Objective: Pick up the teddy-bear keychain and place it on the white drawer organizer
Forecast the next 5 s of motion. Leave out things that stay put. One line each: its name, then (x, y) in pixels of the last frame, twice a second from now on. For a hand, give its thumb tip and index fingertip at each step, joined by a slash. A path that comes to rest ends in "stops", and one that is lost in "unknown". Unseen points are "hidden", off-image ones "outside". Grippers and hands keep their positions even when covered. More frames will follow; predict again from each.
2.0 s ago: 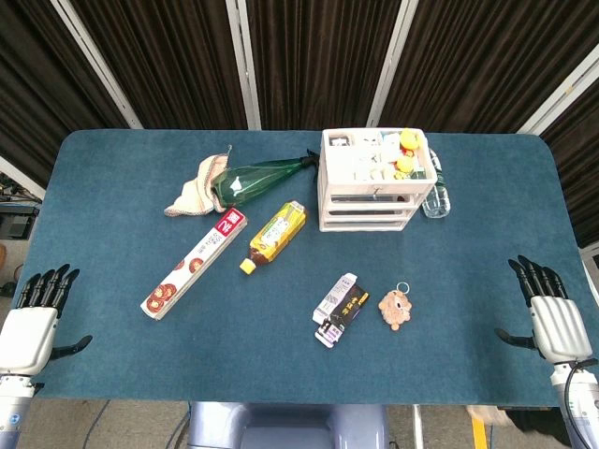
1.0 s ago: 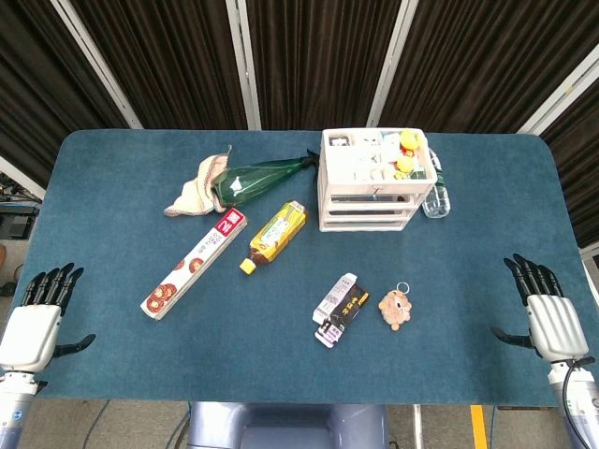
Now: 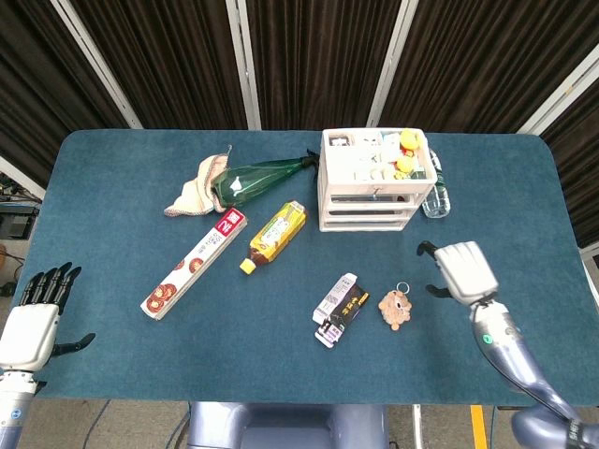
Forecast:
right robot hand: (427, 287)/(418, 254) (397, 292)/(390, 263) (390, 291)/(388, 269) (395, 287)/(395, 271) (399, 287)/(398, 276) (400, 287)/(401, 280) (396, 287)/(396, 280) stops

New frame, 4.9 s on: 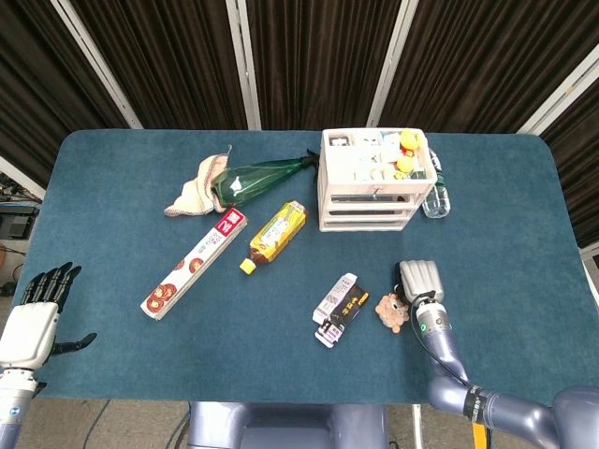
teddy-bear keychain: (393, 311) (391, 310) (387, 283) (380, 265) (373, 243) (364, 224) (357, 218) (362, 217) (366, 223) stops
right robot hand: (396, 289)/(398, 283) (391, 286)/(392, 281) (393, 273)/(393, 266) (389, 252)/(388, 245) (381, 230)/(381, 224) (370, 211)/(371, 204) (369, 203)/(370, 196) (375, 206)/(377, 198) (376, 208)/(378, 197) (378, 203)/(380, 188) (377, 201)/(379, 173)

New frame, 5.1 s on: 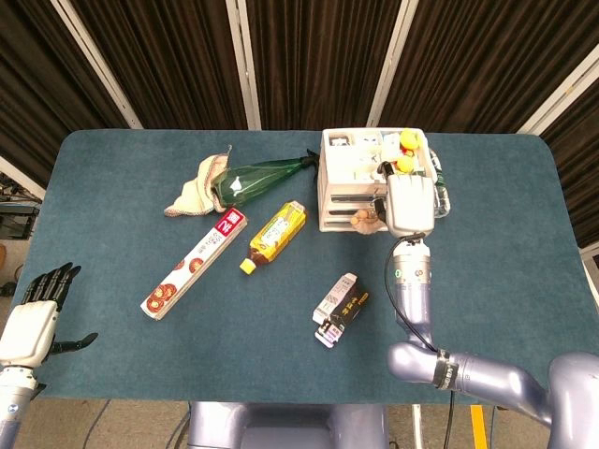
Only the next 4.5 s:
right robot hand: (377, 200)/(379, 170) (382, 198)/(385, 162) (387, 200)/(392, 159) (386, 197)/(391, 154) (384, 196)/(389, 154) (384, 197)/(389, 152) (382, 195)/(387, 148) (382, 195)/(387, 152) (405, 204)/(412, 184) (431, 219)/(443, 223)

